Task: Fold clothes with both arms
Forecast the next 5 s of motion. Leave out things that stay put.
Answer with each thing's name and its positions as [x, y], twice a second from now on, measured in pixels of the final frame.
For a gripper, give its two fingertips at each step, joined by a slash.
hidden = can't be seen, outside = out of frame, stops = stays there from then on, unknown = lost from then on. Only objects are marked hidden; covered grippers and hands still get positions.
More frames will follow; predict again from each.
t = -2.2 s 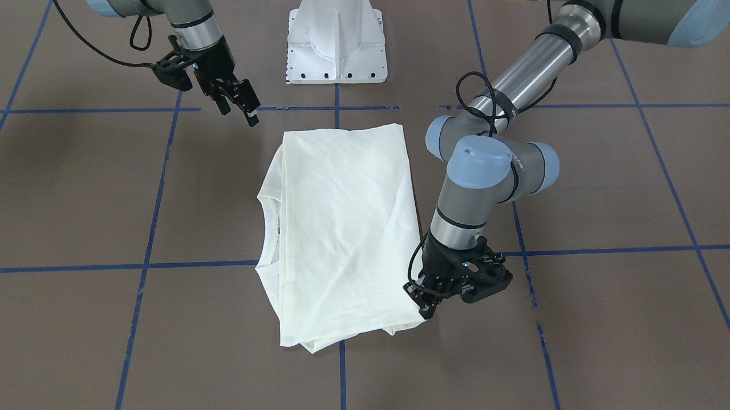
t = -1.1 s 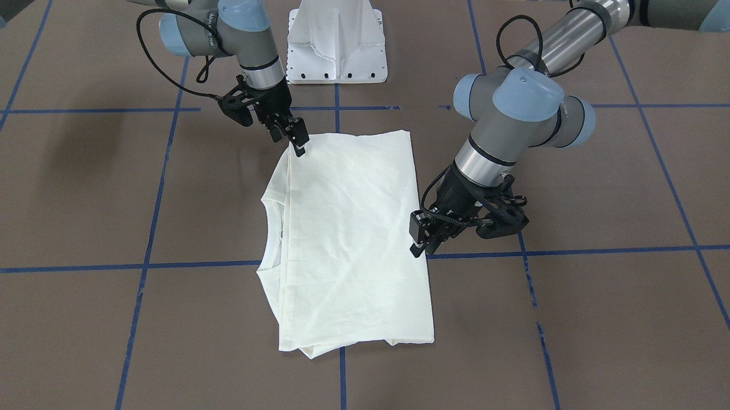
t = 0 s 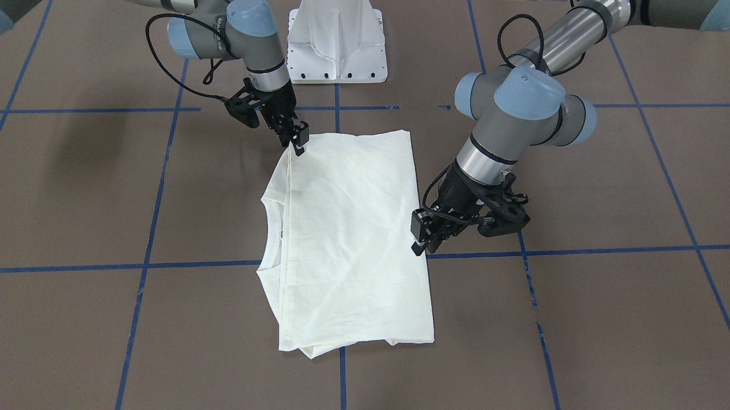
white T-shirt: [347, 241] [344, 238] [342, 234] [339, 229] [336, 224] [336, 224] [336, 220] [336, 210] [336, 200] [334, 181] [338, 192]
robot's left gripper: [428, 252]/[415, 254] [432, 246]/[419, 248] [419, 193]/[408, 195] [400, 139]/[387, 143] [400, 126]/[385, 132] [400, 123]/[386, 129] [399, 123]/[389, 127] [391, 122]/[391, 122] [385, 85]/[385, 85] [371, 59]/[371, 59] [386, 109]/[386, 109]
robot's right gripper: [301, 155]/[285, 146] [295, 150]/[294, 150] [287, 139]/[286, 138] [285, 131]/[284, 131] [286, 130]/[285, 130] [286, 129]/[285, 129] [286, 130]/[285, 129] [286, 130]/[284, 129] [276, 119]/[275, 118] [268, 100]/[267, 99] [277, 143]/[276, 143]

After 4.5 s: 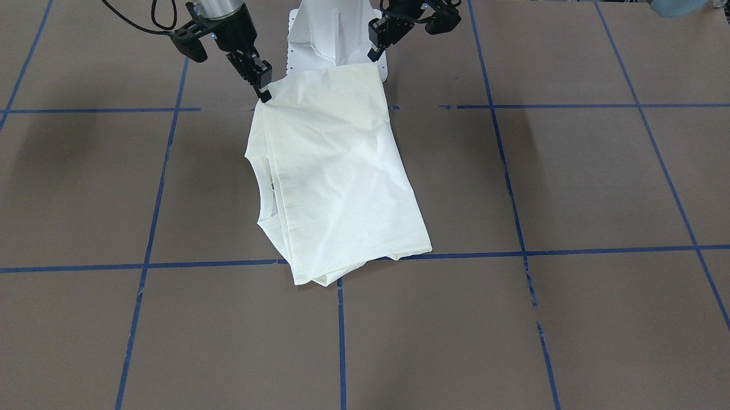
white T-shirt: [334, 179] [339, 193] [343, 207] [346, 216] [347, 221] [348, 226] [348, 226] [348, 226] [344, 225] [338, 224] [336, 223]
robot's left gripper: [371, 62]/[371, 63] [388, 114]/[388, 114] [404, 166]/[404, 166] [421, 224]/[421, 225] [439, 271]/[430, 273] [428, 243]/[416, 244] [423, 216]/[418, 216] [413, 197]/[413, 197] [393, 174]/[393, 174] [380, 149]/[380, 149] [368, 132]/[368, 132]
robot's right gripper: [268, 102]/[267, 101] [278, 149]/[277, 148] [292, 201]/[291, 200] [296, 243]/[295, 242] [303, 280]/[286, 268] [328, 264]/[295, 244] [328, 253]/[306, 239] [315, 251]/[315, 251] [313, 258]/[312, 258] stops

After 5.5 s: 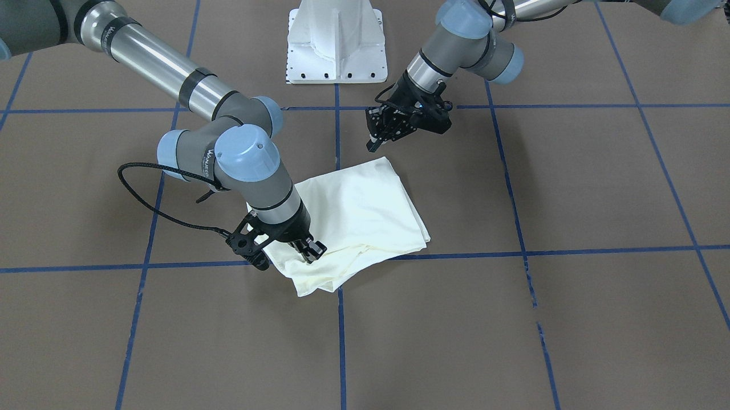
robot's left gripper: [369, 152]/[368, 152] [369, 172]/[368, 172] [387, 182]/[387, 182] [392, 174]/[392, 174] [405, 158]/[405, 158] [503, 177]/[502, 177] [667, 196]/[667, 196] outside outside outside outside
robot's right gripper: [311, 260]/[311, 260] [311, 261]/[310, 261] [310, 261]/[310, 261] [308, 264]/[308, 263] [297, 264]/[283, 254] [192, 254]/[161, 237] [24, 211]/outside outside outside outside outside

